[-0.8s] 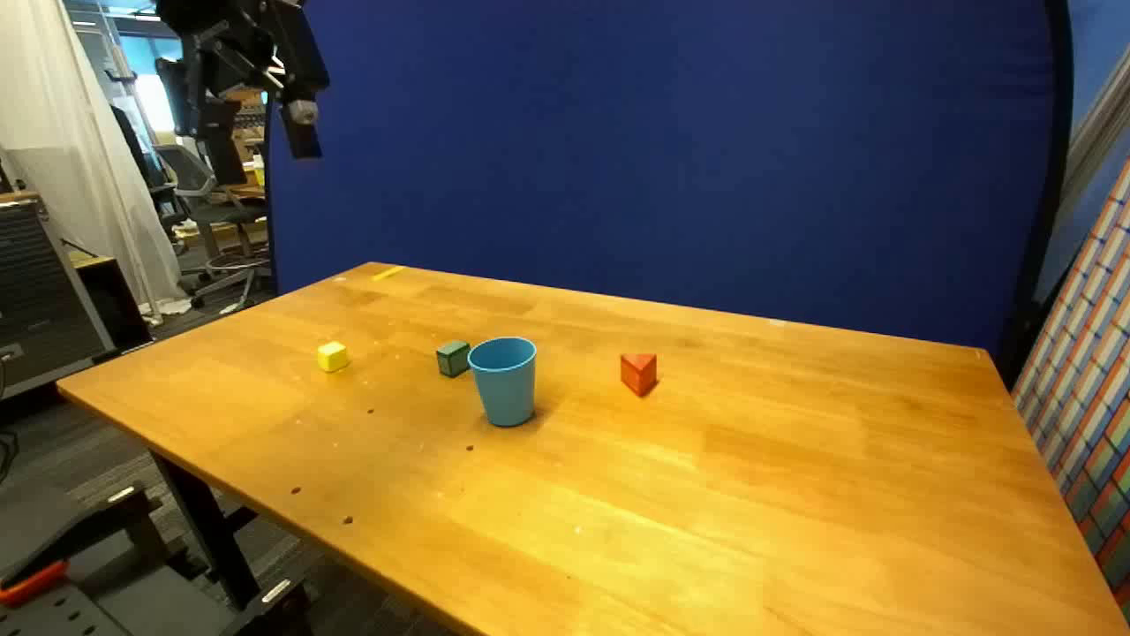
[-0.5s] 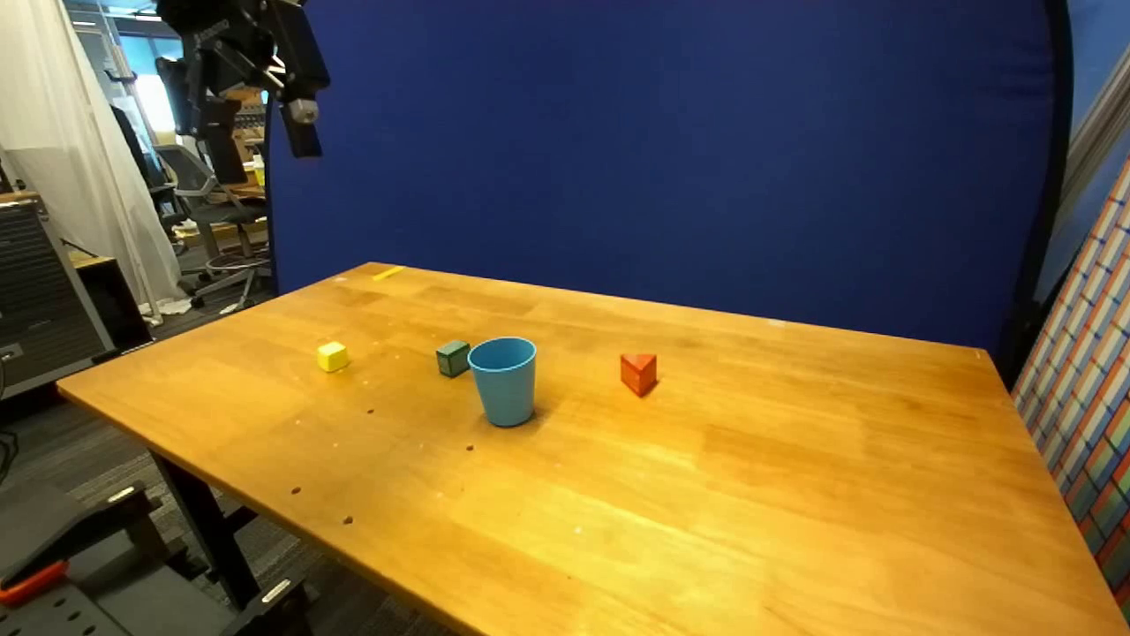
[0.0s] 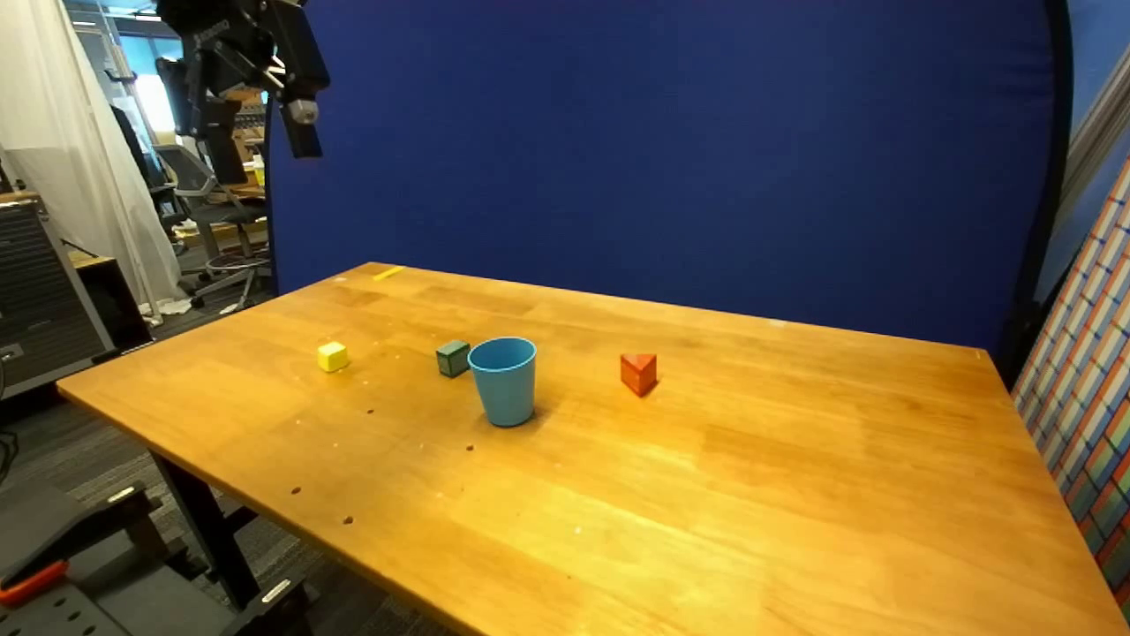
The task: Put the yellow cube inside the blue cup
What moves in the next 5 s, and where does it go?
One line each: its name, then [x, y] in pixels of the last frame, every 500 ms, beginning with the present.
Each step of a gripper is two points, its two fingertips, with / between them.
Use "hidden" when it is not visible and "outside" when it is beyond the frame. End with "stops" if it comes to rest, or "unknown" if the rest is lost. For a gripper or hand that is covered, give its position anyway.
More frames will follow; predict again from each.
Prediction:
yellow cube: [332, 357] [332, 357] [332, 357] [332, 357] [331, 361] [323, 383] [321, 387] [321, 387] [341, 376] [399, 336] [465, 292]
gripper: [309, 156]/[239, 183] [349, 257]/[281, 268] [354, 337]/[292, 341] [365, 366]/[311, 368] [353, 360]/[330, 360] [343, 372]/[326, 372] [341, 374]/[292, 373] [324, 389]/[302, 389] [328, 388]/[307, 388] [407, 326]/[388, 331] [464, 288]/[447, 296]

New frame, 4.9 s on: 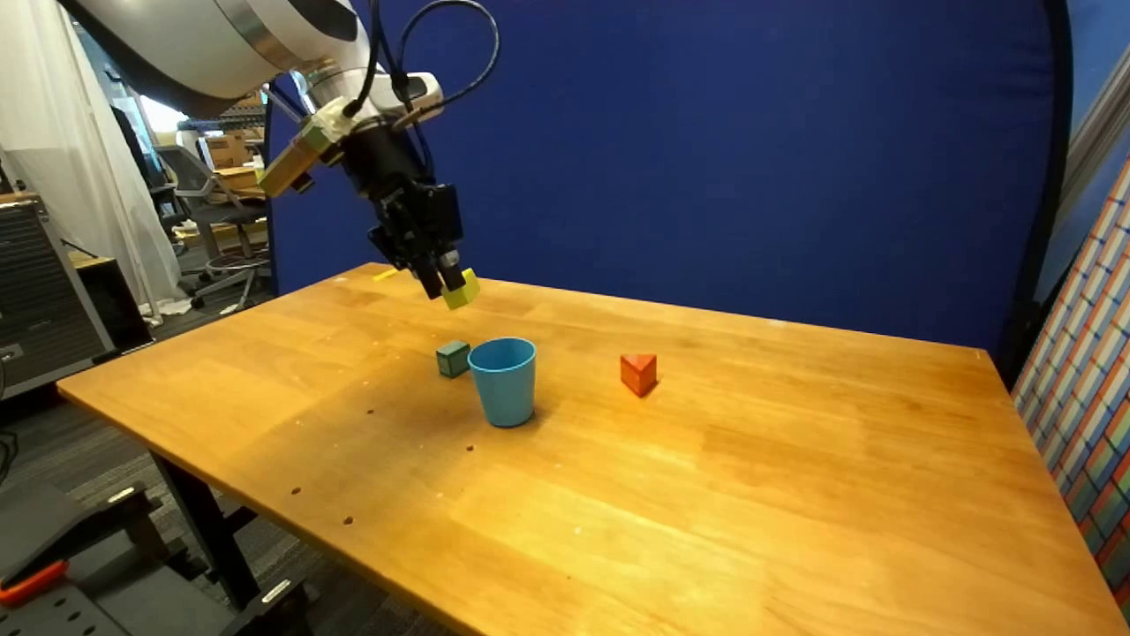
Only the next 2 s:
yellow cube: [461, 288] [491, 316] hidden hidden hidden
gripper: [458, 287]/[440, 295] [488, 313]/[471, 321] [489, 353]/[469, 360] [509, 339]/[466, 354] [510, 327]/[466, 342]

